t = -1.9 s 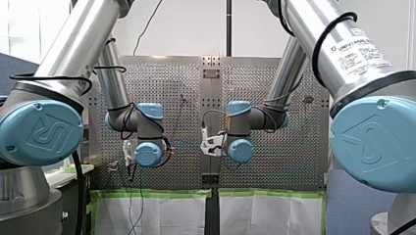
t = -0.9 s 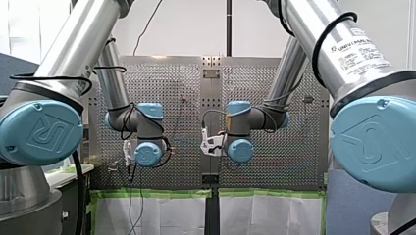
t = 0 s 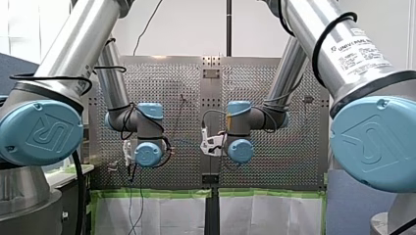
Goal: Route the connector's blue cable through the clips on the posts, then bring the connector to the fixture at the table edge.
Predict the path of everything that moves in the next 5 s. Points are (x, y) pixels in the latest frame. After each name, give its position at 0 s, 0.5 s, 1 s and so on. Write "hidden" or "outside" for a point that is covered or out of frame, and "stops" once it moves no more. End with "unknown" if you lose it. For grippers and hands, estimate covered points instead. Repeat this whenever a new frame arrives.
thin blue cable: (162, 157) (162, 157) (162, 157) (162, 158) (162, 159) (163, 157) (163, 153) (164, 145) (165, 138) (164, 135) (164, 133)
robot's left gripper: (163, 143) (163, 143) (163, 143) (163, 143) (164, 143) (170, 147) (169, 146) (172, 127) (173, 106) (169, 106) (168, 103)
robot's right gripper: (223, 138) (223, 138) (223, 138) (224, 145) (224, 149) (217, 142) (218, 138) (222, 120) (226, 101) (222, 102) (221, 97)

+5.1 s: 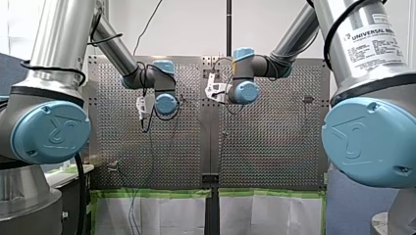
robot's left gripper: (168, 102) (168, 98) (164, 99) (166, 103) (165, 103) (164, 104) (165, 98) (165, 98) (168, 99) (167, 96) (166, 93)
robot's right gripper: (222, 96) (227, 96) (231, 100) (234, 100) (233, 100) (231, 100) (232, 99) (235, 99) (238, 98) stops

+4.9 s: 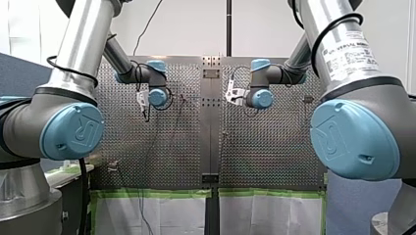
robot's left gripper: (166, 93) (167, 101) (167, 100) (168, 100) (168, 100) (167, 99) (165, 101) (165, 105) (163, 104) (164, 103) (168, 98)

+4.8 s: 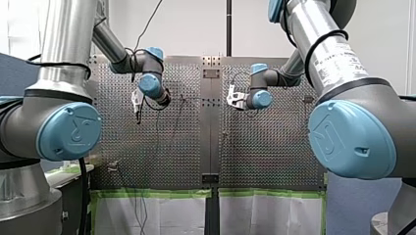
robot's left gripper: (166, 101) (172, 93) (173, 95) (173, 94) (176, 94) (180, 93) (193, 92) (204, 96) (198, 97) (198, 94) (196, 102)

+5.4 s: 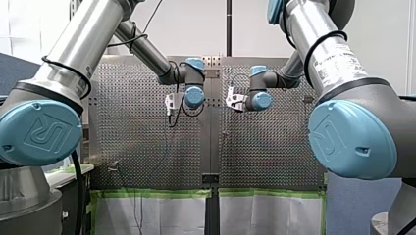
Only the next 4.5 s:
robot's right gripper: (237, 106) (236, 107) (236, 108) (235, 108) (235, 109) (236, 109) (236, 110) (238, 115) (238, 117) (240, 113)

